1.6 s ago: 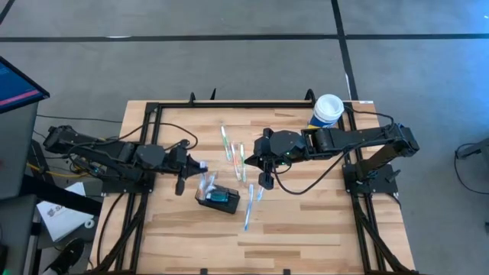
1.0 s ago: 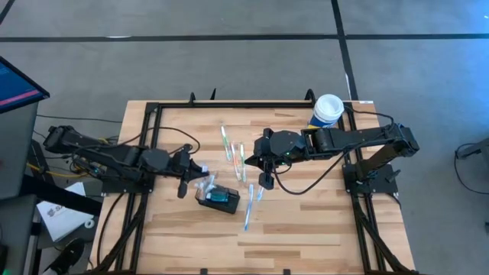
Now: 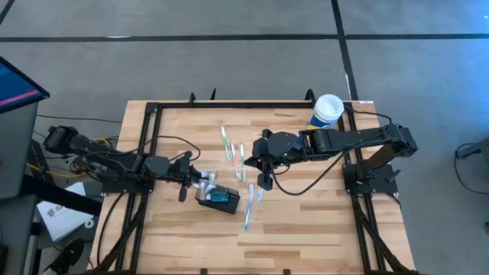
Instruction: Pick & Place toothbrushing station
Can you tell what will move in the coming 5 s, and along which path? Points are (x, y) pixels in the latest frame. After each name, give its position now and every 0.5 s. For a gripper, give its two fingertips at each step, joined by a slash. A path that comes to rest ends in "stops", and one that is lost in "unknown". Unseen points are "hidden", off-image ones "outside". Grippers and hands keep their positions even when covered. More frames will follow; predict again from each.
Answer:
robot's left gripper: (208, 179)/(208, 179) (209, 178)/(208, 180) (209, 176)/(208, 182) (207, 171)/(207, 179) (204, 167)/(204, 175) stops
robot's right gripper: (244, 163)/(244, 163) (244, 163)/(244, 163) (244, 163)/(244, 163) (246, 163)/(246, 163) (260, 160)/(260, 159) (274, 160)/(277, 156) (283, 163)/(288, 159) (283, 165)/(291, 160) (282, 164)/(289, 160) stops

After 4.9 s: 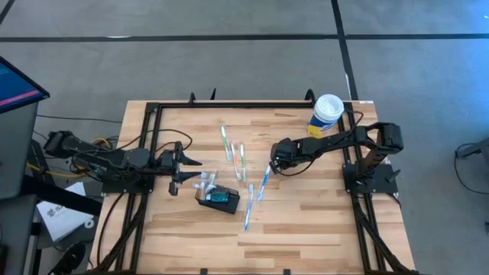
teal toothpaste tube: hidden hidden hidden hidden hidden hidden (255, 148) (254, 151) (252, 157) (250, 163) (249, 164)
robot's left gripper: (202, 165)/(201, 173) (202, 164)/(201, 172) (201, 156)/(202, 164) (202, 141)/(204, 149) (218, 141)/(221, 149) (227, 147)/(229, 154) (235, 152)/(237, 158) (241, 158)/(241, 162) (242, 155)/(242, 159) stops
robot's right gripper: (284, 162)/(287, 160) (286, 162)/(289, 160) (282, 155)/(285, 152) (271, 149)/(274, 146) (267, 149)/(270, 146) (264, 153)/(266, 149) (264, 157)/(267, 153) (261, 161)/(263, 157) (259, 169)/(261, 165) (258, 173)/(260, 169) (258, 173)/(260, 169)

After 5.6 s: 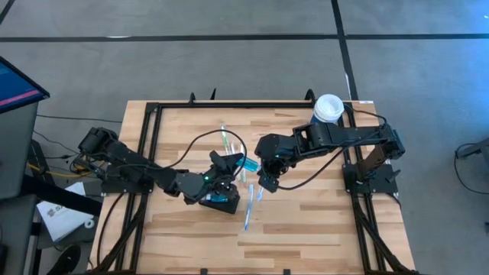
teal toothpaste tube: (249, 164) (249, 163) (248, 162) (247, 160) (243, 162) (242, 165) (243, 165) (243, 165) (243, 167) (244, 171) (245, 173)
robot's left gripper: (243, 155)/(243, 157) (242, 154)/(242, 156) (240, 152)/(241, 155) (238, 151)/(239, 154) (235, 150)/(237, 154) (237, 156)/(239, 160) (237, 156)/(239, 160) (238, 156)/(239, 160) (240, 159)/(241, 163) (240, 160)/(242, 164) (242, 164)/(244, 168)
robot's right gripper: (258, 173)/(260, 168) (257, 172)/(259, 167) (261, 170)/(263, 164) (264, 169)/(266, 162) (266, 170)/(267, 162) (261, 174)/(262, 166) (259, 175)/(260, 167) (257, 174)/(257, 165) (254, 179)/(255, 162) (245, 178)/(245, 165) (245, 175)/(245, 166)

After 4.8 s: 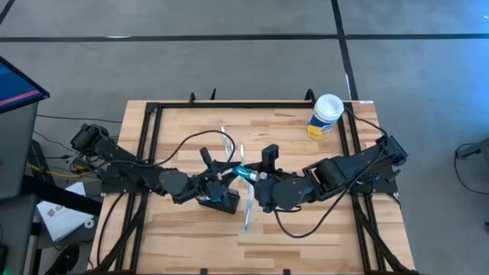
teal toothpaste tube: (245, 173) (245, 174) (245, 174) (245, 172) (245, 170) (244, 174) (240, 180) (235, 184) (230, 188) (225, 191) (220, 193)
robot's left gripper: (242, 164)/(243, 168) (243, 165)/(244, 170) (243, 165)/(244, 170) (241, 163)/(243, 168) (229, 159)/(233, 165) (218, 161)/(221, 167) (214, 172)/(217, 178) (211, 178)/(214, 183) (211, 180)/(214, 185) stops
robot's right gripper: (245, 175)/(245, 165) (244, 178)/(243, 170) (244, 175)/(243, 170) (243, 176)/(243, 171) (245, 173)/(244, 168) (242, 175)/(242, 170) (238, 184)/(237, 179) (235, 185)/(234, 181) (231, 189)/(230, 185) (226, 194)/(225, 190) (222, 198)/(221, 195)

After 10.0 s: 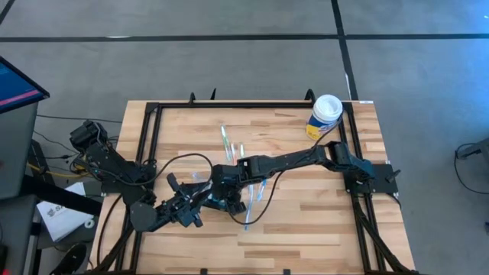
robot's left gripper: (210, 183)/(212, 188) (210, 183)/(212, 188) (210, 183)/(212, 188) (207, 184)/(210, 189) (205, 189)/(208, 194) stops
robot's right gripper: (220, 200)/(219, 197) (219, 203)/(218, 201) (221, 203)/(221, 201) (243, 199)/(243, 199) (257, 186)/(257, 186) (269, 181)/(269, 181) (268, 182)/(268, 182) (266, 188)/(266, 184) (265, 194)/(263, 186) (262, 195)/(258, 188) (262, 194)/(258, 189)

